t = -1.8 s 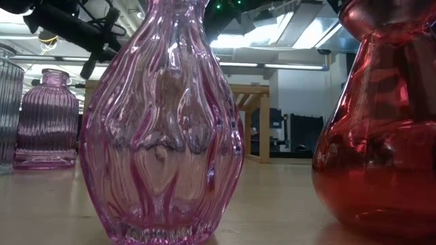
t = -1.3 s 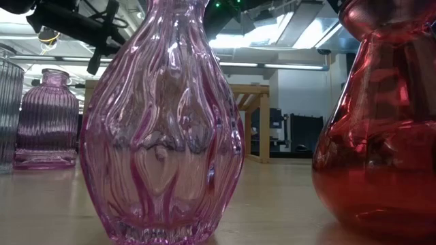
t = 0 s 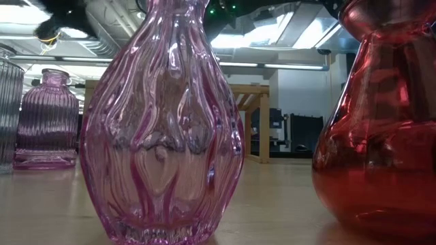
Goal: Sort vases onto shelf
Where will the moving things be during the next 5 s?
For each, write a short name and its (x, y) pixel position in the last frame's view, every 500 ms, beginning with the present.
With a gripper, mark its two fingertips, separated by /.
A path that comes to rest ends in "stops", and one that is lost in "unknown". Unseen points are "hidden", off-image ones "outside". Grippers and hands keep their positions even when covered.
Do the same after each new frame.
robot's left gripper: (95, 44)/(95, 44) (97, 60)/(102, 55) (106, 79)/(116, 71) (112, 76)/(122, 66) (107, 77)/(119, 67) (114, 73)/(125, 63) (120, 71)/(130, 61) (128, 65)/(129, 64) (121, 42)/(122, 41) (132, 33)/(132, 32) (152, 17)/(152, 17)
robot's right gripper: (163, 80)/(164, 81) (162, 63)/(163, 64) (159, 59)/(160, 60) (157, 57)/(159, 58) (161, 60)/(163, 60) (160, 72)/(162, 72) (157, 72)/(158, 71) (156, 72)/(158, 72) (148, 44)/(149, 45) (137, 25)/(147, 28) (145, 35)/(155, 37)

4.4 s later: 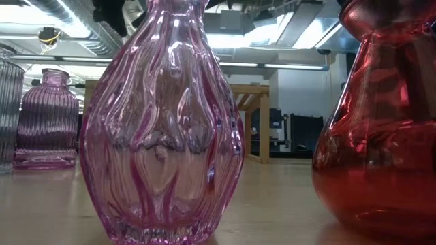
robot's left gripper: (127, 36)/(127, 35) (151, 19)/(151, 19) (150, 17)/(151, 16) (125, 4)/outside outside outside outside (183, 9)/outside (181, 7)/outside (176, 7)/outside (172, 6)/outside
robot's right gripper: (137, 24)/(144, 26) (142, 31)/(153, 33) (147, 38)/(156, 39) (145, 32)/(155, 36) (167, 33)/(175, 36) outside outside outside (222, 16)/(229, 26) (178, 13)/(182, 22) (172, 35)/(177, 44)

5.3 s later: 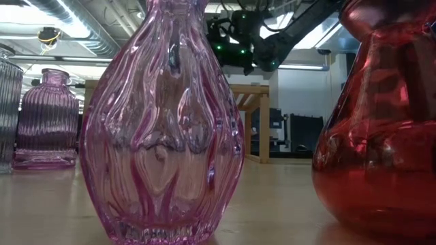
robot's left gripper: (169, 11)/(177, 3) (174, 33)/(183, 25) (173, 36)/(182, 28) (181, 45)/(184, 42) (179, 47)/(179, 47) (175, 47)/(175, 47) (170, 48)/(170, 48) (180, 57)/(180, 57) (182, 60)/(183, 60) stops
robot's right gripper: (169, 39)/(175, 49) (165, 38)/(172, 47) (166, 38)/(173, 47) (164, 42)/(170, 50) (165, 40)/(168, 44) (159, 29)/(165, 36) (172, 17)/(179, 20) (194, 9)/(202, 11) (198, 12)/(205, 13) (200, 16)/(206, 16) (200, 16)/(207, 16)

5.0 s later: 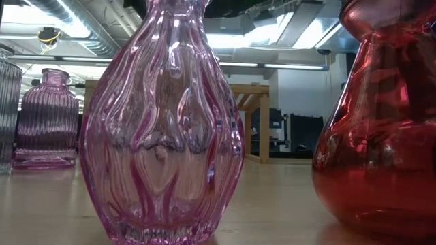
robot's left gripper: (182, 61)/(185, 58) (181, 61)/(185, 57) (181, 61)/(184, 58) (176, 62)/(181, 58) (165, 46)/(172, 40) (150, 20)/(157, 12) (149, 20)/(156, 12) (149, 20)/(156, 12) (149, 20)/(156, 12) (149, 20)/(156, 12) (146, 22)/(154, 15)
robot's right gripper: (200, 16)/(207, 16) (204, 15)/(211, 16) (206, 15)/(213, 15) (206, 15)/(213, 14) (224, 20)/(233, 18) (240, 62)/(248, 61) (226, 77)/(232, 76) (213, 81)/(217, 80) (211, 83)/(212, 82) (211, 83)/(211, 83) (232, 60)/(236, 55)

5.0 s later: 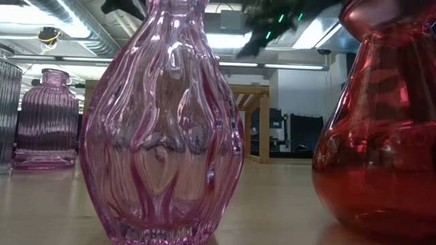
red glass vase: (384, 125) (384, 125) (384, 125) (384, 125) (384, 125) (384, 125) (383, 125) (379, 126) (304, 119) (247, 55) (239, 38)
robot's right gripper: (234, 55)/(238, 50) outside outside outside outside/(259, 10) outside/(336, 22) outside/(367, 84) (422, 18)/(326, 81) (266, 77)/(257, 86) (223, 33)/(222, 40) (225, 24)/(229, 26)

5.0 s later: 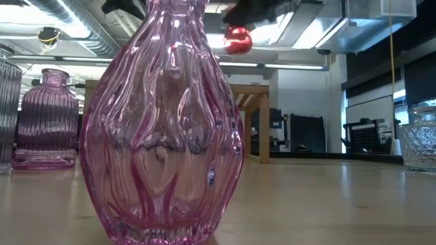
red glass vase: (238, 35) (250, 67) (244, 72) (238, 78) stops
robot's right gripper: (225, 22)/(228, 24) (239, 58)/(242, 59) (231, 73)/(234, 75) (230, 78)/(234, 79) (231, 78)/(236, 79) (230, 78)/(234, 80) (232, 65)/(240, 69) (269, 23)/(272, 29) (340, 25)/(338, 37) (396, 59)/(392, 71) (428, 114)/(423, 120)

